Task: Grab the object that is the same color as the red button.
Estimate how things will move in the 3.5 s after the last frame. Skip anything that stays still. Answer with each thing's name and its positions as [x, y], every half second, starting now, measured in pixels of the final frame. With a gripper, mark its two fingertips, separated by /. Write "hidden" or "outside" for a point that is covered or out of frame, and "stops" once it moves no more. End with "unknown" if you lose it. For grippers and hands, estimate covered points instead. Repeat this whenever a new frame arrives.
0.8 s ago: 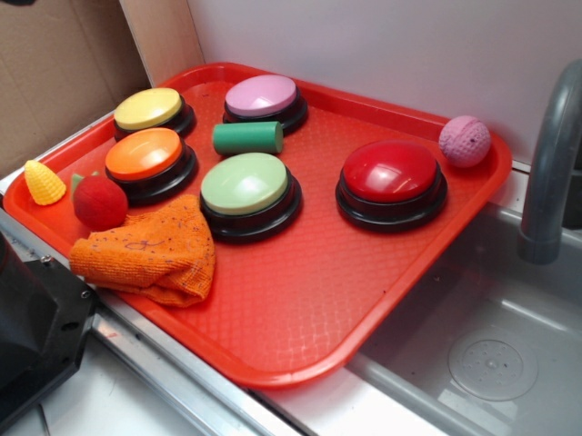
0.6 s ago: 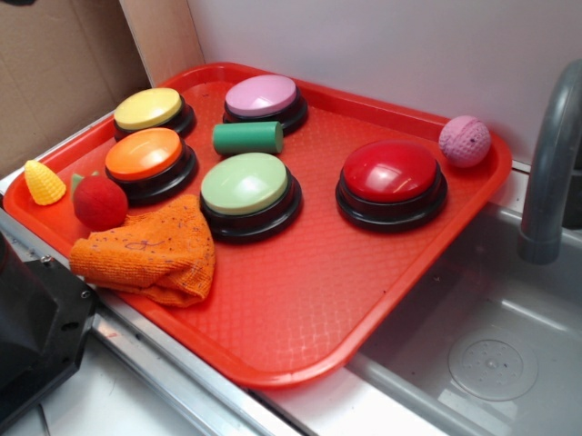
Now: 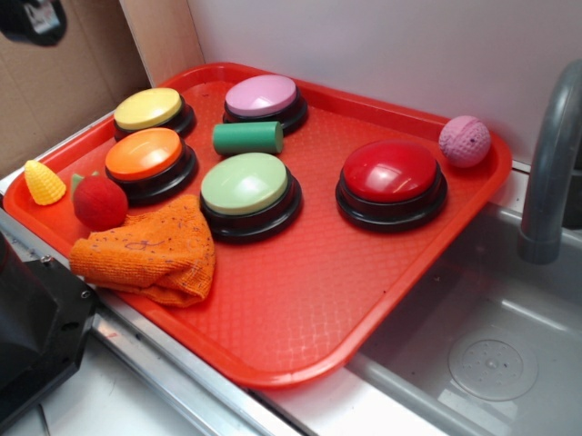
red plush strawberry: [99, 202] [99, 202] [99, 202] [99, 202] [97, 202] [90, 196] [94, 145] [112, 117]
robot's right gripper: outside/[50, 36] [22, 107]/[91, 109] [33, 166]/[105, 157] [66, 199]/[134, 192] [74, 213]/[134, 207] [77, 209]/[120, 204] [87, 152]/[128, 150] [115, 119]/[151, 120]

